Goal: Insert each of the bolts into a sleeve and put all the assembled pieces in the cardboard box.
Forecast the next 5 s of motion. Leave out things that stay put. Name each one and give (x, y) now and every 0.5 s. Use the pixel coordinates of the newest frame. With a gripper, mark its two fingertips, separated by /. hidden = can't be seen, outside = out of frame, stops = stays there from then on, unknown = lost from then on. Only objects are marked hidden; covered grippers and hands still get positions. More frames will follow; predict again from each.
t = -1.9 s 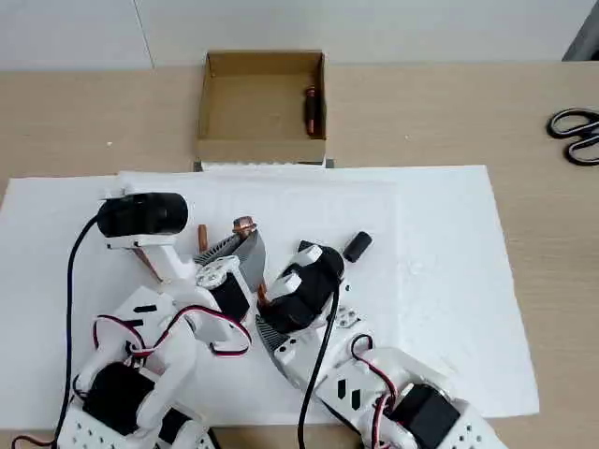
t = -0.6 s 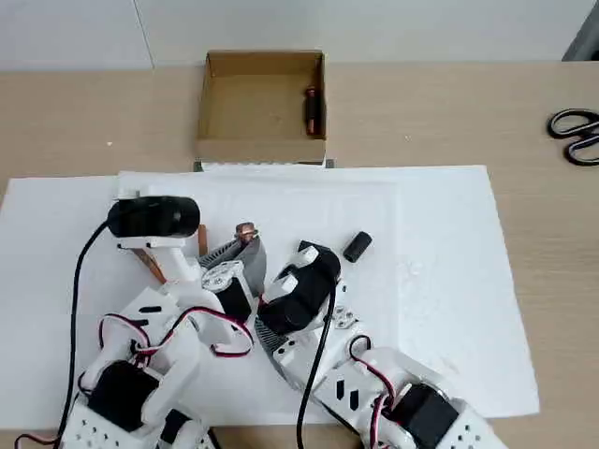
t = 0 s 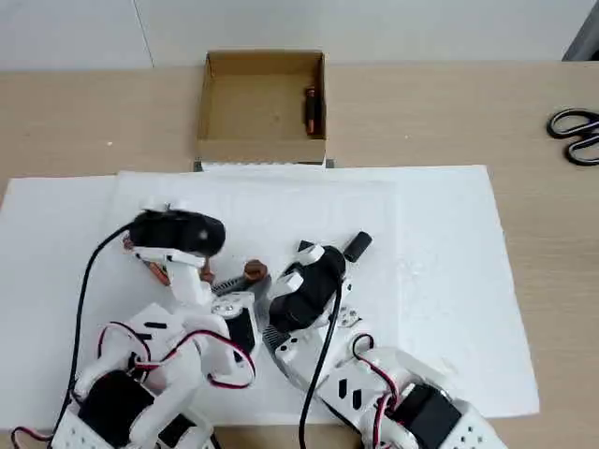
copper bolt: (260, 291) (264, 297) (265, 299) (270, 300) (279, 297) hidden hidden hidden hidden hidden hidden
black sleeve: (269, 309) (266, 303) (267, 304) (271, 304) (280, 301) hidden hidden hidden (297, 90) hidden hidden
left gripper: (247, 277)/(267, 275) (251, 284)/(270, 284) (252, 284)/(272, 288) (254, 268)/(278, 291) (222, 257)/(238, 270) (201, 257)/(210, 259) (203, 260)/(212, 262) stops
right gripper: (263, 324)/(280, 305) (260, 315)/(278, 298) (262, 317)/(279, 299) (266, 316)/(283, 298) (273, 308)/(291, 293) (305, 274)/(324, 264) (318, 208)/(337, 200) (304, 136)/(323, 128) (286, 96)/(305, 89) (280, 106)/(301, 98) (273, 99)/(303, 88)

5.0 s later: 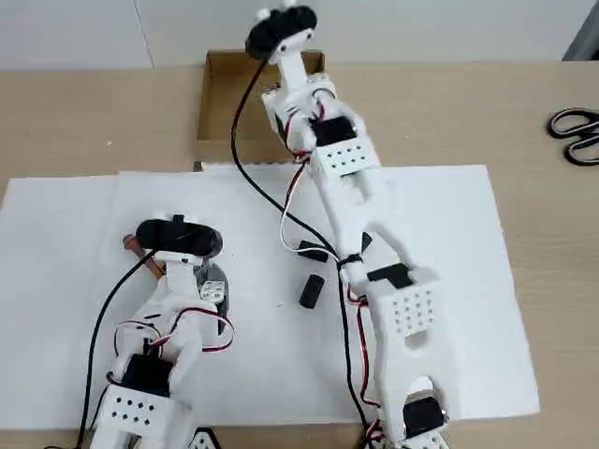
black sleeve: (314, 251) (314, 251) (314, 251) (314, 251) (314, 251) (314, 251) (314, 251) (314, 249) (314, 241) (321, 262) (308, 278)
right gripper: (273, 99)/(303, 88) (273, 151)/(299, 138) (284, 199)/(305, 183) (301, 251)/(314, 228) (305, 262)/(317, 236) (306, 262)/(317, 238) (308, 261)/(317, 241) (309, 259)/(316, 241) (309, 250)/(314, 232) (317, 269)/(320, 252) (307, 286)/(305, 269)

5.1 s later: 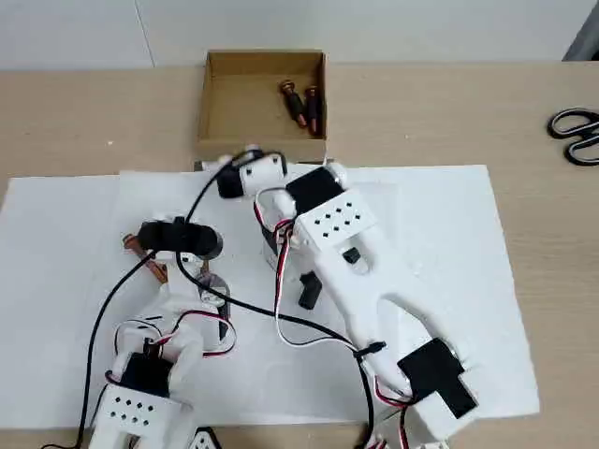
copper bolt: (146, 259) (146, 259) hidden hidden (146, 259) (146, 259) (146, 259) (146, 259) (146, 254) (146, 245) (146, 236)
black sleeve: (302, 278) hidden (363, 287) (365, 300) hidden hidden hidden hidden hidden hidden hidden
left gripper: (202, 270)/(212, 273) (198, 271)/(208, 272) (148, 230)/(161, 228) (145, 226)/(164, 222) (132, 248)/(152, 236) (129, 250)/(149, 237) (123, 236)/(143, 224) (126, 246)/(144, 235) (128, 245)/(144, 235) (128, 236)/(143, 227) (129, 226)/(142, 219)
right gripper: (301, 286)/(298, 268) (334, 250)/(337, 232) (359, 295)/(361, 278) (359, 309)/(361, 291) (364, 313)/(366, 295) (362, 311)/(365, 294) (362, 311)/(365, 293) (360, 306)/(364, 289) (360, 301)/(366, 285) (360, 297)/(368, 281) (360, 292)/(371, 278)

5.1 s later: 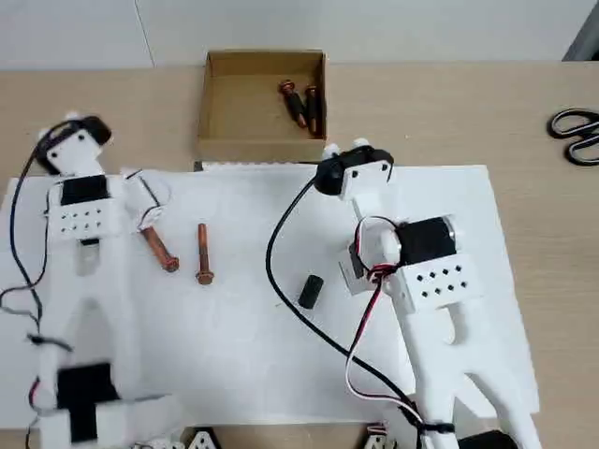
copper bolt: (146, 234) (180, 228) (211, 246) (226, 245) (251, 261) (259, 268) (271, 296) (271, 296) (282, 292) (310, 279) (339, 263)
black sleeve: hidden (378, 248) hidden (303, 291) (275, 302) (276, 304) (275, 301) (274, 301) (284, 296) (311, 284) (340, 268)
left gripper: (129, 224)/(141, 217) (162, 208)/(183, 204) (193, 226)/(212, 222) (206, 231)/(226, 225) (232, 245)/(254, 241) (241, 253)/(263, 249) (257, 285)/(280, 287) (256, 282)/(283, 298) (242, 274)/(268, 294) (211, 261)/(226, 271) (194, 254)/(203, 256)
right gripper: (360, 291)/(372, 277) (364, 263)/(386, 253) (348, 276)/(370, 266) (291, 298)/(314, 283) (262, 308)/(285, 290) (264, 309)/(285, 291) (264, 308)/(286, 289) (264, 308)/(286, 289) (274, 302)/(296, 285) (299, 286)/(322, 275) (326, 267)/(349, 260)

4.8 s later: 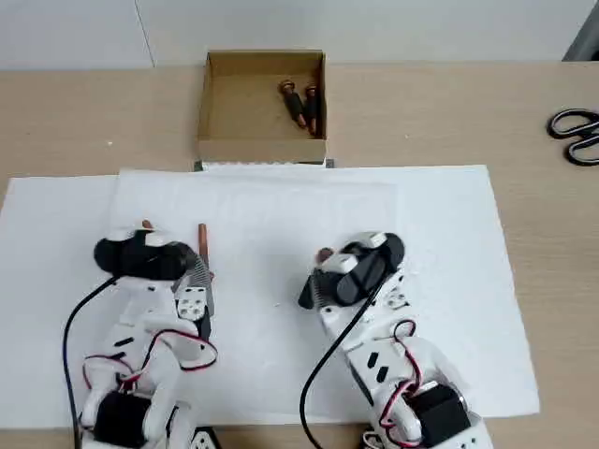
copper bolt: (327, 272) (358, 250) hidden hidden (263, 124) hidden hidden hidden hidden hidden hidden
black sleeve: (328, 277) (358, 254) (325, 134) (297, 106) (269, 117) hidden hidden hidden hidden hidden hidden
right gripper: (314, 277)/(337, 269) (344, 252)/(368, 247) (313, 138)/(335, 129) (287, 112)/(307, 102) (269, 108)/(297, 94) (260, 131)/(291, 117) (259, 144)/(290, 132) (277, 176)/(305, 169) (311, 228)/(340, 228) (332, 239)/(364, 246) (340, 241)/(369, 251)

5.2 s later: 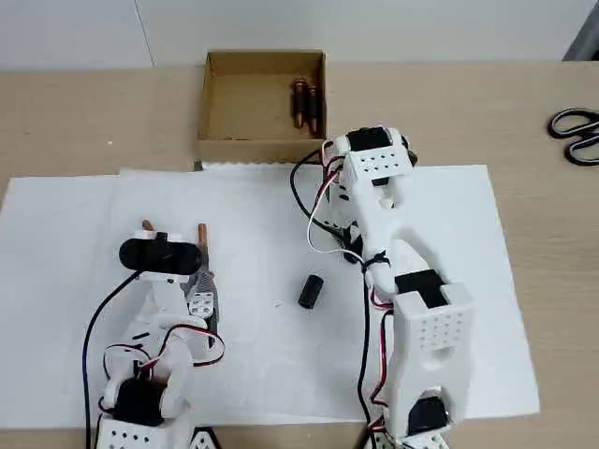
black sleeve: (357, 247) (357, 247) (356, 225) (373, 237) (389, 247) (397, 250) (399, 263) stops
left gripper: (197, 254)/(206, 254) (197, 254)/(206, 254) (193, 249)/(202, 250) (174, 241)/(186, 241) (155, 235)/(166, 237) (134, 235)/(138, 250) (127, 236)/(128, 255) (137, 238)/(141, 256) (147, 240)/(154, 256) (151, 244)/(163, 253) (151, 249)/(170, 247)
right gripper: (343, 241)/(370, 253) (344, 241)/(365, 253) (343, 223)/(364, 231) (361, 234)/(382, 243) (377, 242)/(398, 253) (386, 245)/(408, 256) (388, 258)/(409, 268) stops

